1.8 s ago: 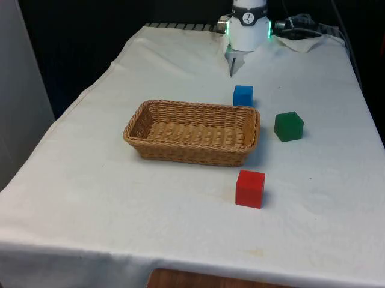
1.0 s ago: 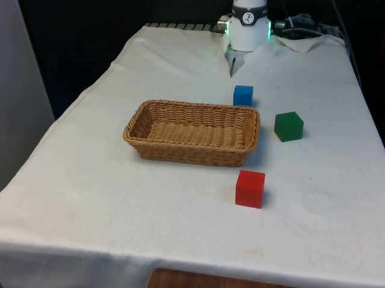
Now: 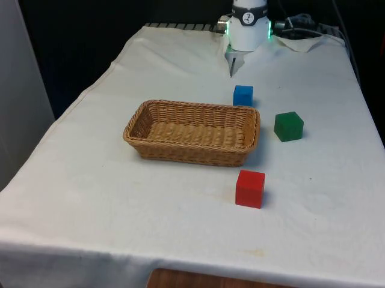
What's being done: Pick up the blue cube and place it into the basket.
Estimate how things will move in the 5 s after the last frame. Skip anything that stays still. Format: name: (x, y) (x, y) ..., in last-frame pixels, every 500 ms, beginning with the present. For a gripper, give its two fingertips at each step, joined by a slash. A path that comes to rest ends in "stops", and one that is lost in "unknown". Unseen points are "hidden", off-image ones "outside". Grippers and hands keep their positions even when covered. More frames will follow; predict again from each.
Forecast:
black two-finger gripper: outside (225, 7)/(268, 8) (225, 15)/(267, 16) (225, 30)/(266, 31) (224, 45)/(263, 45) (221, 60)/(259, 60) (222, 71)/(258, 71) (224, 79)/(260, 80) (227, 86)/(263, 87) (227, 90)/(262, 91) (226, 95)/(260, 97)

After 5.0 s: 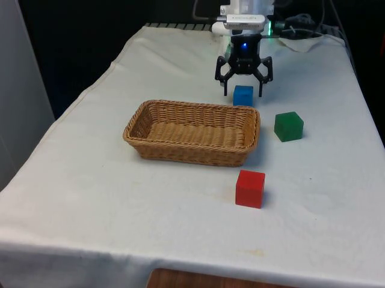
blue cube: (243, 97) (243, 97) (243, 97) (243, 97) (242, 98) (240, 95) (236, 88) (233, 81) (227, 75) (222, 69) (214, 70)
black two-finger gripper: (226, 95)/(260, 97) (226, 96)/(260, 98) (226, 98)/(259, 99) (230, 100)/(255, 101) (231, 101)/(253, 101) (229, 98)/(250, 99) (225, 91)/(248, 92) (221, 84)/(244, 84) (215, 78)/(239, 80) (210, 73)/(235, 75) (202, 74)/(227, 76)

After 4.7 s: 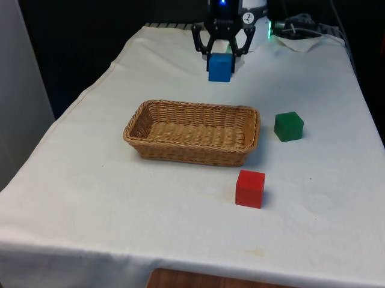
blue cube: (220, 67) (210, 72) (200, 77) (192, 84) (189, 97) (186, 108) (187, 118) (187, 125) (187, 125) (186, 127) (187, 129)
black two-finger gripper: (208, 71)/(233, 73) (198, 76)/(223, 78) (188, 81)/(214, 83) (179, 87)/(206, 90) (177, 99)/(202, 102) (173, 110)/(199, 114) (175, 119)/(200, 123) (175, 125)/(200, 129) (175, 126)/(200, 129) (173, 127)/(199, 131) (168, 122)/(207, 128)

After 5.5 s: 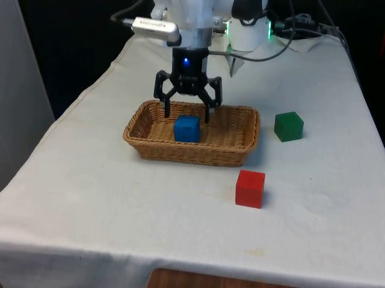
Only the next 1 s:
black two-finger gripper: (167, 117)/(207, 122) (167, 103)/(208, 107) (166, 85)/(208, 89)

